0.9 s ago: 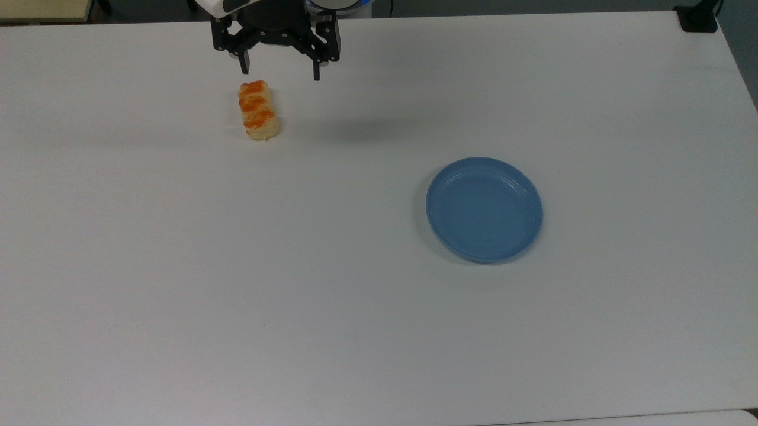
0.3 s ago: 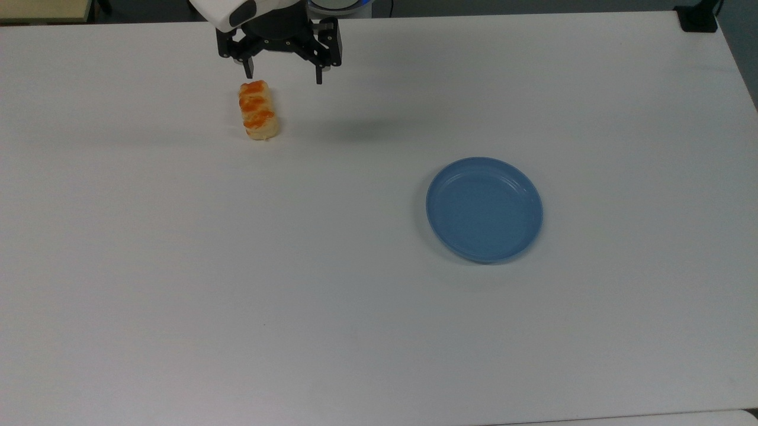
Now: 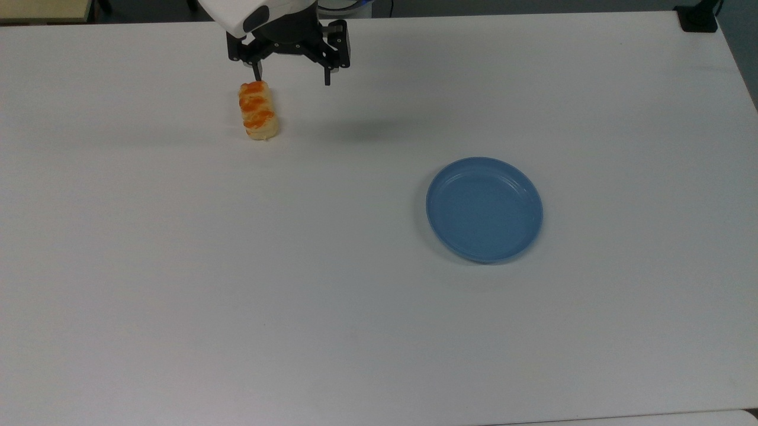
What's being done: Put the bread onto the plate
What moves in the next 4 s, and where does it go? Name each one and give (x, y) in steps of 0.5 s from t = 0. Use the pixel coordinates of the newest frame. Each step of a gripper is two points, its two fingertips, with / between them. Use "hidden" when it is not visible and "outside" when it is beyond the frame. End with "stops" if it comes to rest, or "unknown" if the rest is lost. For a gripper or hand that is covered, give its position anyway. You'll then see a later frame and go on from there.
golden bread roll: (258, 110) (258, 110) (258, 110) (258, 110) (254, 111) (290, 125) (413, 157) (458, 189) (470, 205)
black robot gripper: (258, 80)/(327, 84) (270, 89)/(336, 90) (246, 99)/(306, 94) (239, 110)/(292, 102) (239, 112)/(272, 105) (277, 120)/(299, 116) (401, 147)/(424, 144) (444, 179)/(475, 176) (451, 192)/(497, 187)

